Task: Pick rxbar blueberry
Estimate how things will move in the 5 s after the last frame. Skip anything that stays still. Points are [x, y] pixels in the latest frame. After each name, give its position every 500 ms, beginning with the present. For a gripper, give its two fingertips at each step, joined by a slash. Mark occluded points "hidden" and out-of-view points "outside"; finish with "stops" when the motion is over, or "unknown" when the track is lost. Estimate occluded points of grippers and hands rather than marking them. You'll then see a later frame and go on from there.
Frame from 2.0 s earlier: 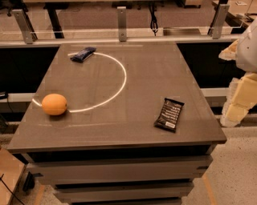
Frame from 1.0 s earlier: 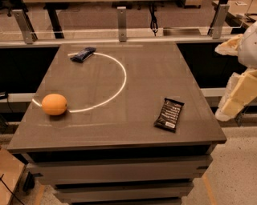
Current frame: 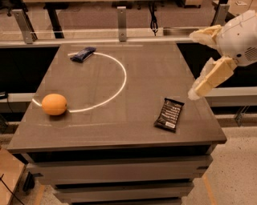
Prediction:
robot gripper with yellow fingers: [192, 96]/[191, 36] [171, 92]/[176, 37] [143, 86]/[152, 39] [126, 82]/[139, 40] [109, 77]/[127, 40] [97, 73]/[117, 40] [91, 71]/[111, 39] [84, 68]/[107, 38] [78, 66]/[103, 39] [74, 66]/[100, 42] [72, 66]/[98, 43]

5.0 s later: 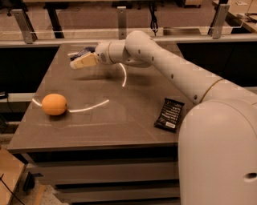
blue snack bar: [83, 55] [83, 55] [83, 55] [83, 55] [83, 55] [83, 55] [83, 55] [81, 54] [80, 54] [78, 52] [75, 38]
robot gripper with yellow fingers: [72, 66]/[98, 43] [69, 65]/[94, 45] [69, 64]/[93, 44] [67, 65]/[92, 46] [67, 65]/[91, 47] [67, 64]/[90, 47] [67, 63]/[88, 48] [68, 61]/[81, 50] [69, 57]/[75, 53] [68, 54]/[72, 50] [64, 41]/[69, 37]

